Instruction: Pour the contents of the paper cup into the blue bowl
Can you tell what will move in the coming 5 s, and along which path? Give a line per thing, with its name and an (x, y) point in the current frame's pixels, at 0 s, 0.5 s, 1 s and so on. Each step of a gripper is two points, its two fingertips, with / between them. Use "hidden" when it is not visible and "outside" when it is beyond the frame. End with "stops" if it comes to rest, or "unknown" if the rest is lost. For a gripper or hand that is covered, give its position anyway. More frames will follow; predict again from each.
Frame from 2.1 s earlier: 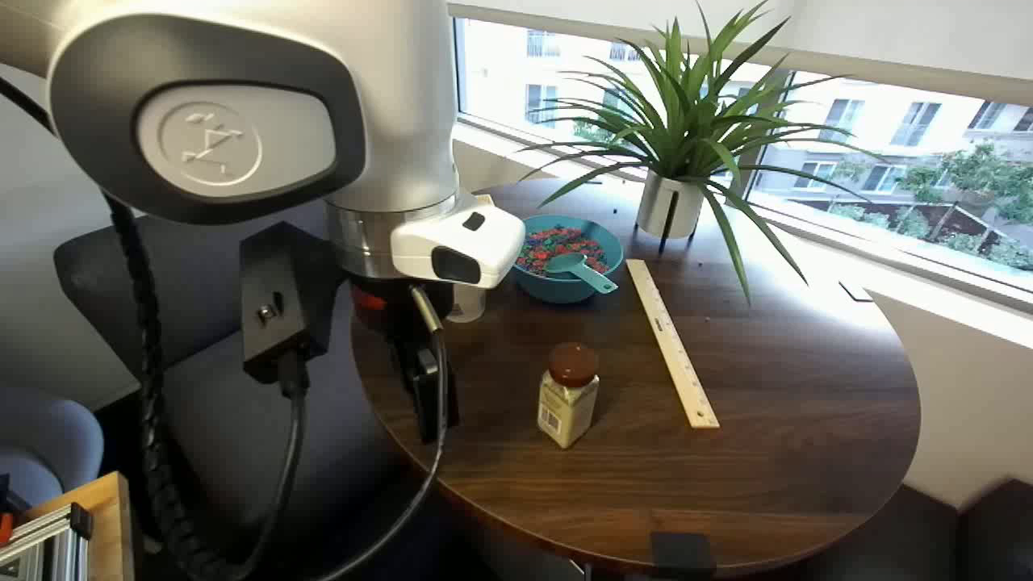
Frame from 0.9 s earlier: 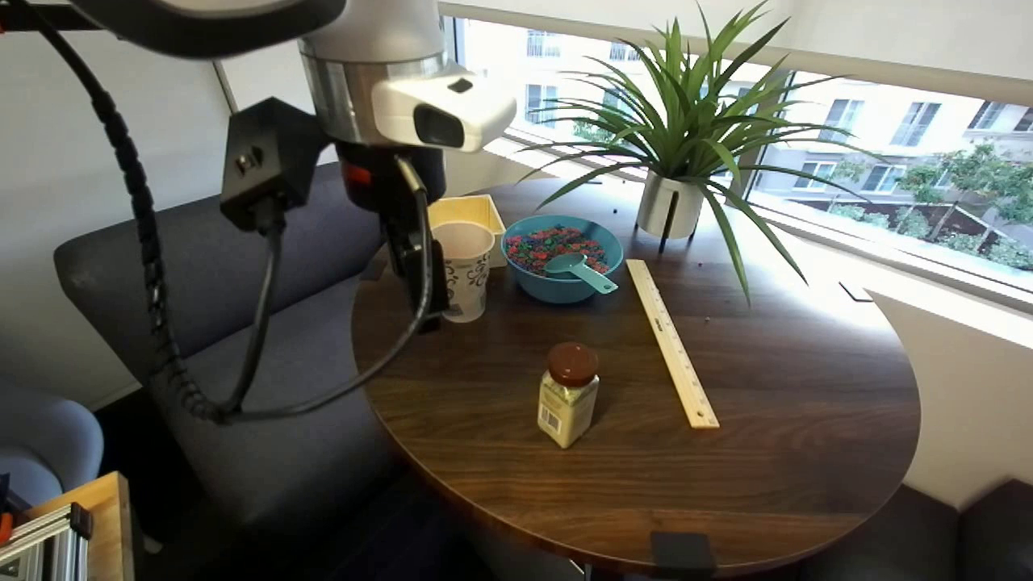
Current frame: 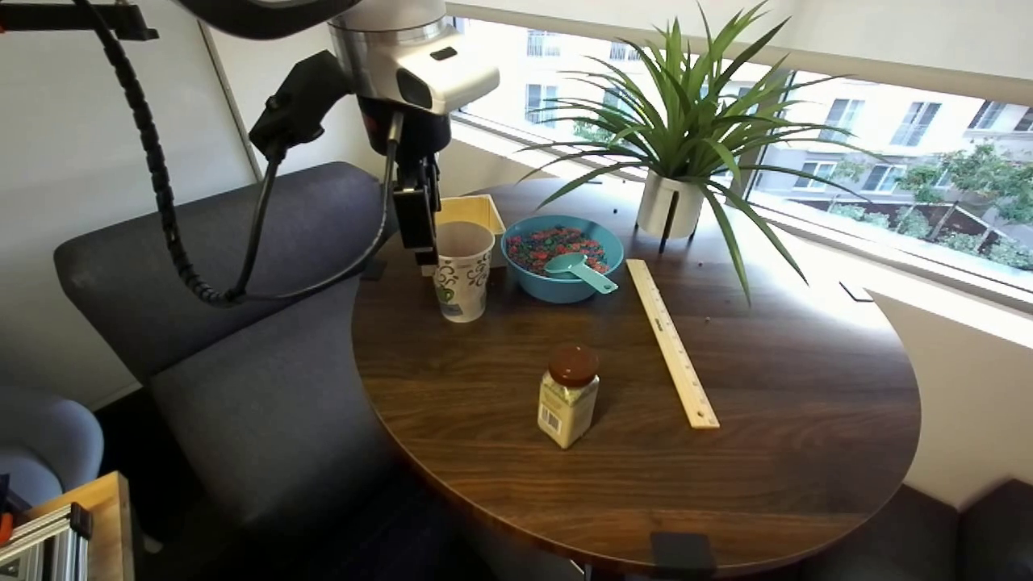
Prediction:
patterned paper cup: (460, 273) (460, 273) (460, 272) (462, 271) (461, 270) (459, 251) (489, 140) (540, 140) (568, 154) (594, 132) (581, 145)
gripper: (431, 263)/(433, 214) (441, 271)/(440, 234) (463, 263)/(450, 236) (483, 267)/(467, 241) (485, 269)/(481, 265) (474, 243)/(473, 242) (501, 116)/(499, 115) (542, 126)/(541, 126) (565, 122)/(564, 121) (579, 93)/(578, 94) (553, 108)/(553, 110)

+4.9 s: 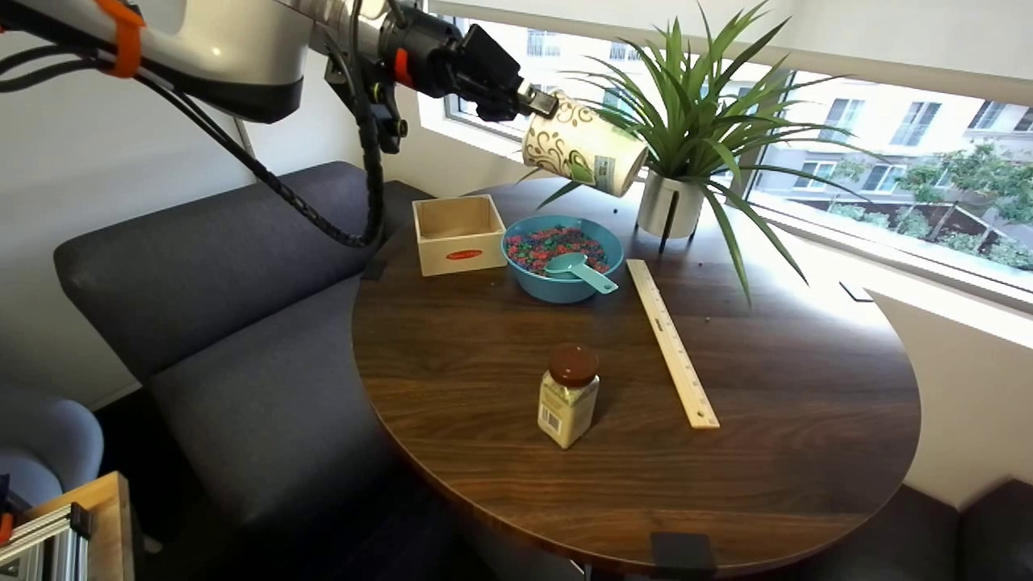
patterned paper cup: (583, 144) (571, 155) (560, 166) (570, 173) (582, 171) (596, 164) (610, 157) (611, 123) (612, 90) (638, 93) (665, 96)
gripper: (555, 105)/(555, 107) (549, 134)/(549, 136) (526, 132)/(527, 134) (530, 138)/(531, 140) (558, 144)/(559, 146) (570, 144)/(571, 146) (570, 126)/(571, 127) (565, 90)/(566, 92) (564, 65)/(565, 68) (568, 100)/(569, 102) (631, 69)/(631, 72)

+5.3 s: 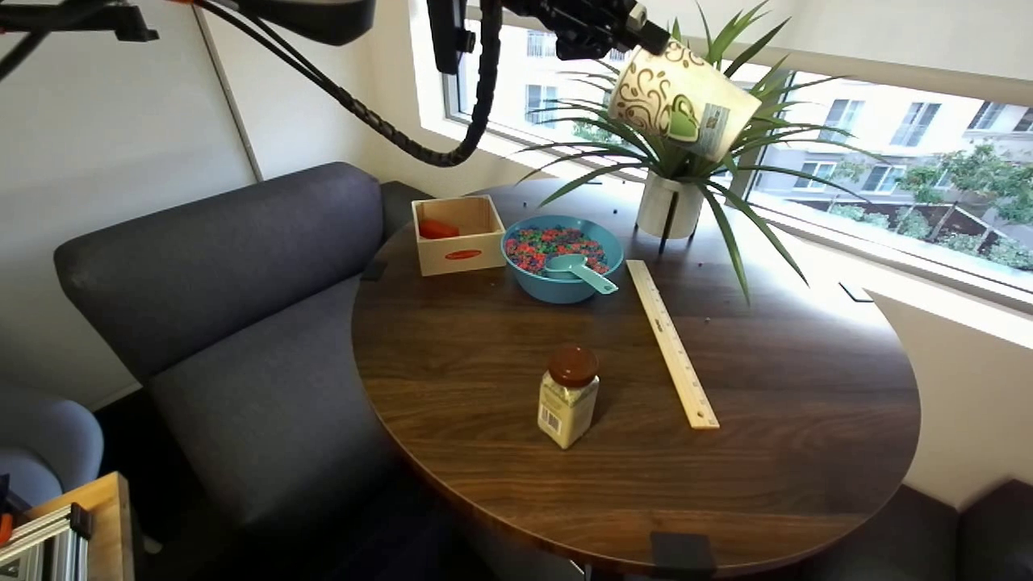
patterned paper cup: (683, 98) (645, 124) (608, 149) (599, 176) (645, 211) (661, 250) (666, 264) (698, 249) (772, 243) (838, 288) (795, 332)
gripper: (666, 40)/(664, 43) (643, 87)/(640, 88) (604, 124)/(602, 124) (608, 132)/(606, 132) (673, 186)/(672, 185) (672, 209)/(671, 208) (680, 259)/(680, 258) (693, 239)/(693, 238) (774, 236)/(775, 234) (840, 284)/(841, 282) (787, 324)/(789, 323)

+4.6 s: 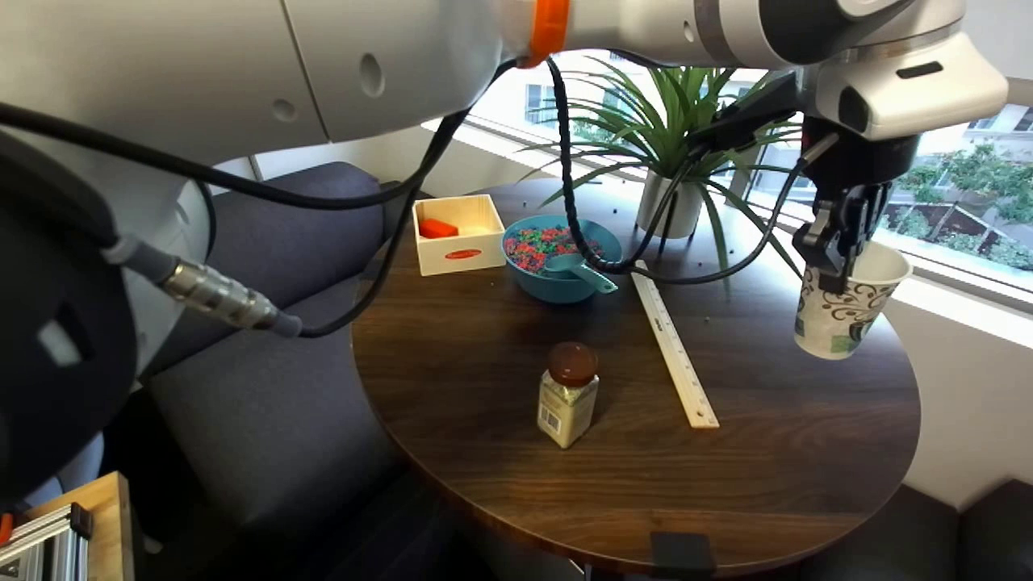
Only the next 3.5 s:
patterned paper cup: (847, 300) (782, 339) (754, 322) (778, 292) (797, 297) (787, 317) stops
gripper: (837, 290)/(838, 288) (775, 328)/(777, 326) (739, 314)/(740, 313) (771, 286)/(773, 285) (786, 289)/(788, 288) (780, 307)/(789, 299) (763, 314)/(796, 283) unknown

